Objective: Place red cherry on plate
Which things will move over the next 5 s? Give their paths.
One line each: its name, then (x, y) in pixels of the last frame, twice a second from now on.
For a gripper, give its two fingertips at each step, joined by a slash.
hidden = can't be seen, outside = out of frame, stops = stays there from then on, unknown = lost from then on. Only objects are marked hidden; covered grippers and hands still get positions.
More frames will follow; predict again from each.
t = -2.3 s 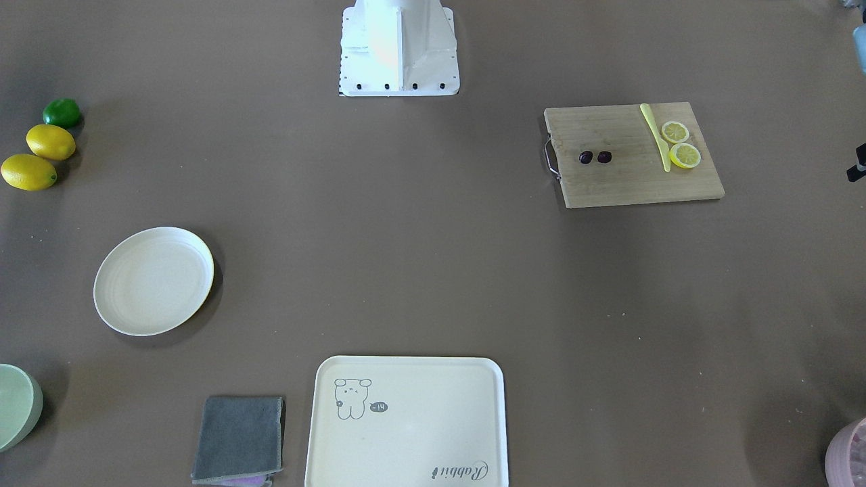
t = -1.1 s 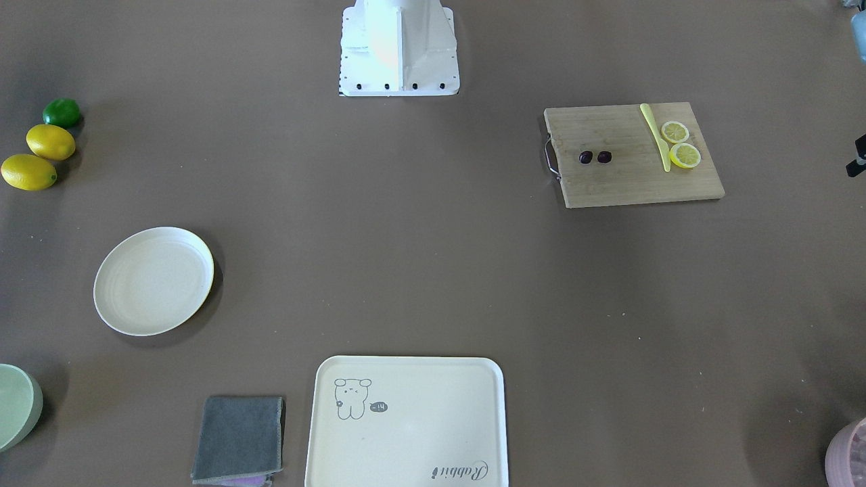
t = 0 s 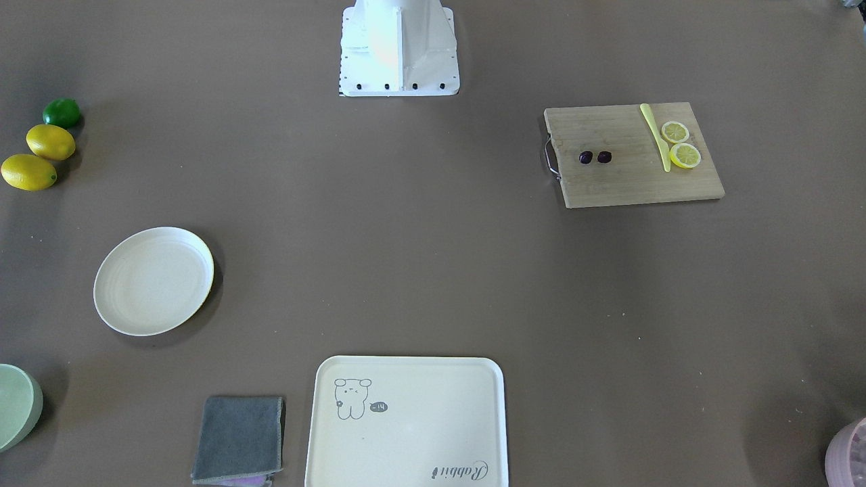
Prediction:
round cream plate: (154, 281) (154, 281) (154, 281) (156, 280) (161, 275) (193, 269) (282, 260) (372, 250) (400, 246) (415, 242) (430, 239)
robot's left gripper: outside outside outside outside outside outside outside outside outside outside (864, 215)/(813, 200)
robot's right gripper: outside outside (88, 247)/(36, 252) (117, 267)/(77, 269) (126, 269)/(108, 270) (132, 264)/(128, 264) (190, 264)/(187, 264) (319, 246)/(317, 246) (376, 221)/(374, 221) (393, 226)/(380, 226) (340, 234)/(291, 233)

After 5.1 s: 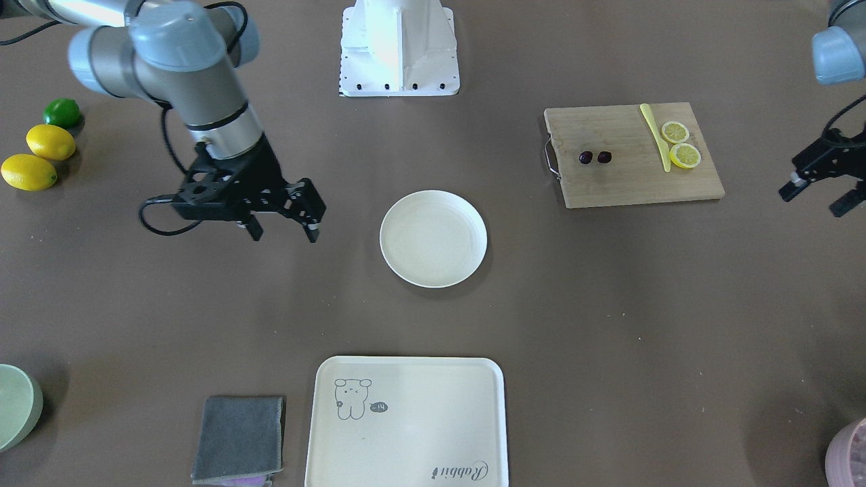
pair of dark red cherries: (595, 157) (595, 157) (595, 157) (595, 157) (595, 157) (592, 157) (590, 157) (567, 170) (510, 203) (454, 237) (444, 246)
robot's left gripper: (831, 212)/(783, 197) (690, 180)/(648, 168) (644, 163)/(603, 154) (623, 159)/(593, 153) (619, 160)/(595, 156) (612, 160)/(594, 156) (607, 159)/(593, 156) (595, 158)/(585, 155) (542, 187)/(532, 184) (470, 233)/(460, 231) (460, 246)/(431, 241)
robot's right gripper: (312, 238)/(261, 236) (122, 247)/(61, 249) outside outside outside outside outside outside outside outside outside

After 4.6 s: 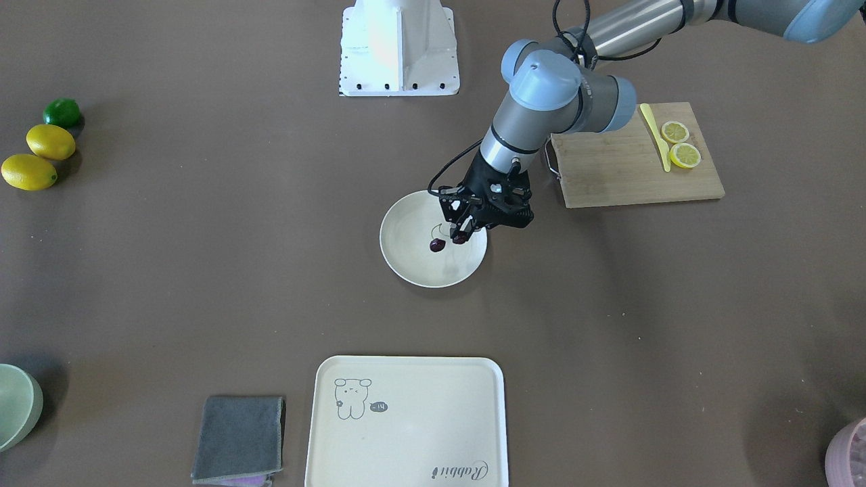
pair of dark red cherries: (448, 241) (443, 246) (439, 251) (435, 257) stops
robot's left gripper: (466, 236)/(455, 234) (463, 245)/(429, 240) (543, 226)/(492, 221) (757, 229)/(694, 219) outside/(860, 209) outside outside outside outside outside outside

